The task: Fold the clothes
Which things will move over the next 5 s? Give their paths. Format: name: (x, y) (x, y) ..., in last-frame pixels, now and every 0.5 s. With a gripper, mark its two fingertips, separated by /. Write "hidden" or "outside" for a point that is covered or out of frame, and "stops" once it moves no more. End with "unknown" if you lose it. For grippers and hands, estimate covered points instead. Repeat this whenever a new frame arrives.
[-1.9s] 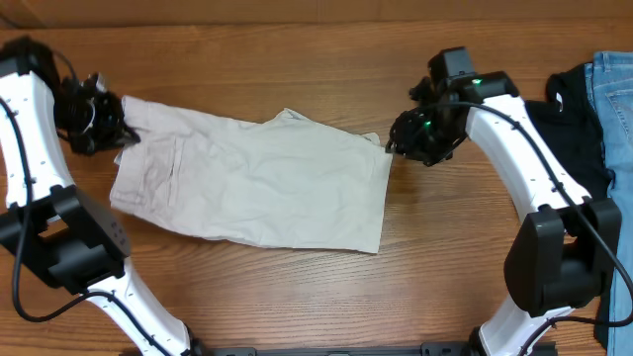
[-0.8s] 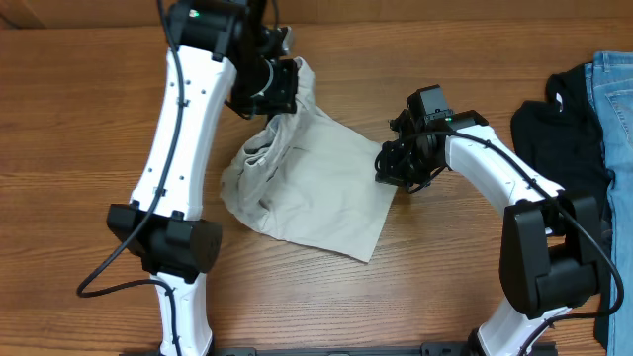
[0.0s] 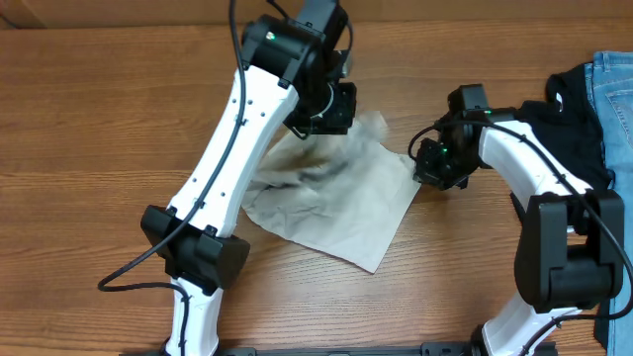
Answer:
beige shorts: (336, 190) (336, 194) (334, 192) (334, 192) (334, 192) (334, 192) (334, 192) (334, 192) (334, 191) (337, 192) (350, 197)
robot's left gripper: (337, 131)/(345, 131) (338, 132)/(355, 132) (287, 122)/(334, 116) (281, 121)/(333, 116) (281, 120)/(333, 115) (280, 120)/(332, 115) stops
robot's right gripper: (416, 179)/(420, 180) (425, 182)/(428, 183) (387, 199)/(406, 207) (374, 211)/(392, 223) (372, 208)/(386, 221) (381, 200)/(401, 215) (366, 203)/(391, 218) (364, 197)/(387, 212) (373, 206)/(374, 206) (386, 196)/(386, 196) (402, 193)/(403, 193)

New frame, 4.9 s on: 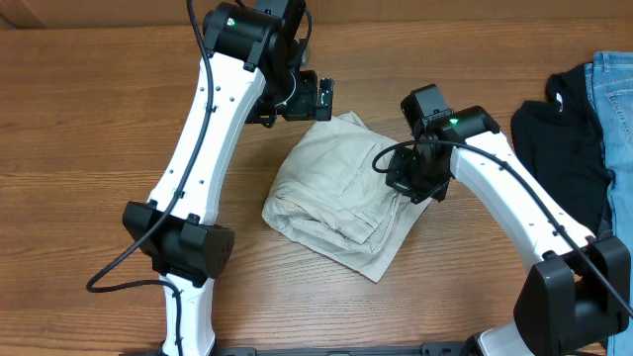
beige shorts: (347, 195) (361, 205) (372, 219) (377, 224) (377, 224) (377, 224) (371, 226) (339, 204) (301, 175) (246, 155) (233, 151)
robot's left gripper: (276, 121)/(328, 117) (275, 121)/(327, 118) (275, 121)/(327, 118) (275, 121)/(327, 118) (326, 145)/(326, 145) (362, 217)/(363, 217) (340, 232)/(340, 232) (326, 235)/(327, 235) (280, 192)/(281, 192) (202, 167)/(203, 165) (190, 107)/(214, 87)
robot's right gripper: (400, 192)/(400, 192) (416, 209)/(417, 209) (428, 234)/(440, 237) (420, 215)/(429, 218) (410, 164)/(411, 164) (400, 174)/(400, 174) (397, 170)/(397, 170) (396, 166)/(396, 167) stops

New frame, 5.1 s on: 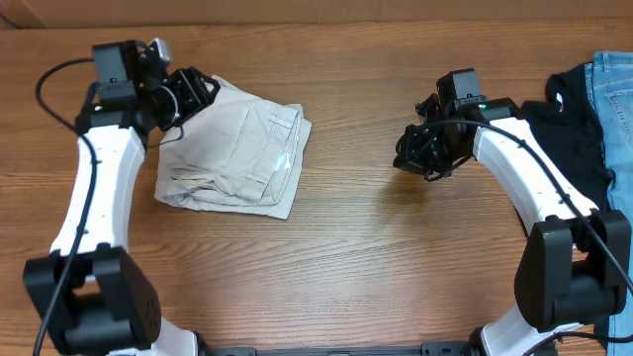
beige shorts: (233, 151) (238, 153) (243, 156) (243, 156) (246, 156) (248, 154) stops
robot's left gripper: (202, 98)/(218, 86) (245, 106)/(247, 105) (268, 95)/(268, 95) (284, 113)/(284, 113) (307, 128)/(307, 128) (314, 105)/(314, 105) (251, 140)/(252, 140) (213, 151)/(213, 151) (219, 180)/(219, 179) (232, 164)/(233, 164) (253, 183)/(254, 183)

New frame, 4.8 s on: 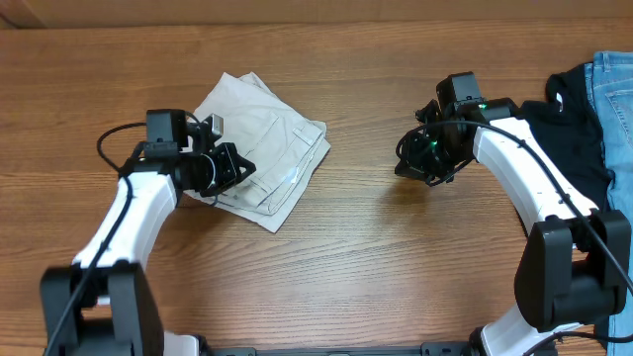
beige shorts: (250, 153) (254, 152) (257, 151) (257, 151) (257, 151) (257, 151) (257, 151) (257, 151) (232, 149) (191, 146) (149, 142)
robot's left gripper: (251, 168)/(252, 168) (265, 186)/(265, 186) (256, 158)/(256, 158) (214, 168)/(214, 168) (215, 151)/(215, 150) (197, 116)/(227, 111) (255, 113)/(255, 113) (260, 133)/(260, 133) (262, 150)/(263, 150) (238, 137)/(238, 137) (150, 137)/(150, 137)

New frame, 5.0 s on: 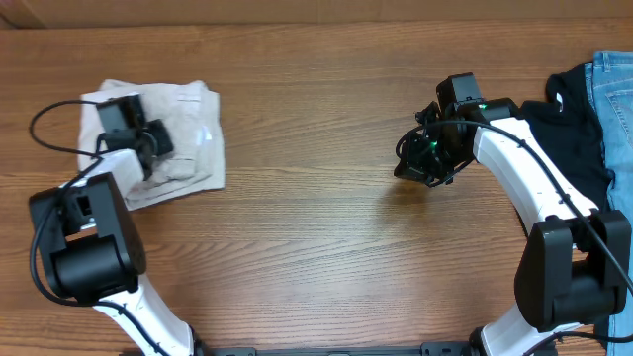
beige shorts: (149, 142) (141, 145) (135, 147) (135, 147) (133, 145) (124, 123) (127, 109) (131, 108) (131, 108) (131, 90) (132, 86)
robot's left gripper: (150, 137)/(150, 137) (128, 108)/(128, 108) (111, 121)/(111, 121) (106, 167)/(106, 167) (113, 179)/(113, 179) (89, 134)/(89, 134) (95, 119)/(95, 119) (161, 106)/(162, 106) (178, 124)/(178, 124) (182, 86)/(182, 86) (175, 83)/(175, 83)

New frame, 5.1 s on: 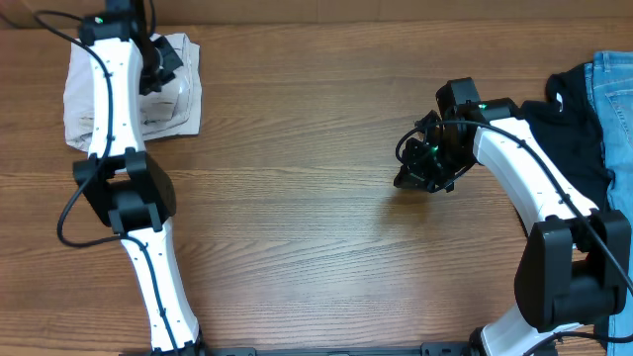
beige shorts: (132, 86) (132, 86) (132, 86) (132, 84) (132, 78) (133, 72) (142, 64) (139, 64) (130, 69) stops
robot's left gripper: (164, 81)/(164, 81) (141, 125)/(141, 125) (129, 157)/(129, 157) (126, 142)/(126, 142) (119, 130)/(120, 130) (121, 119)/(121, 119) (144, 110)/(145, 110) (121, 118)/(122, 117) (114, 120)/(114, 120) (125, 124)/(125, 124) (110, 92)/(110, 92)

